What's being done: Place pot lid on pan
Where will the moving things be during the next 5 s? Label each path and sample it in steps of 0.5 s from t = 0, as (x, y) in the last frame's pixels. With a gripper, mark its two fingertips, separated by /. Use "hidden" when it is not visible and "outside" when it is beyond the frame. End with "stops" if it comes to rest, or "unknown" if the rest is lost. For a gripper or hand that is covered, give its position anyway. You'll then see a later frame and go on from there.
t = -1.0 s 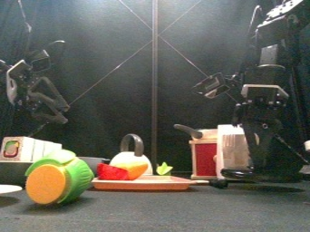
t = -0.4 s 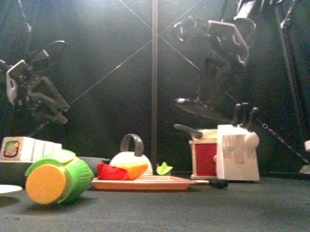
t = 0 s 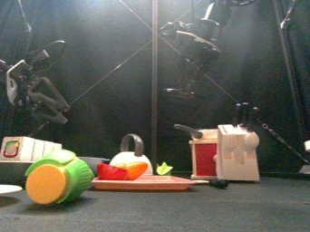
black pot lid: (184, 93) (192, 102) (210, 121) (208, 121) (208, 126) stops
right gripper: (186, 91)/(183, 91) (194, 99)/(190, 99) (209, 118)/(206, 118) (208, 118)/(205, 118) (209, 124)/(206, 124) (210, 126)/(206, 126) (210, 126)/(207, 126) (211, 126)/(207, 126) (211, 126)/(205, 126) stops

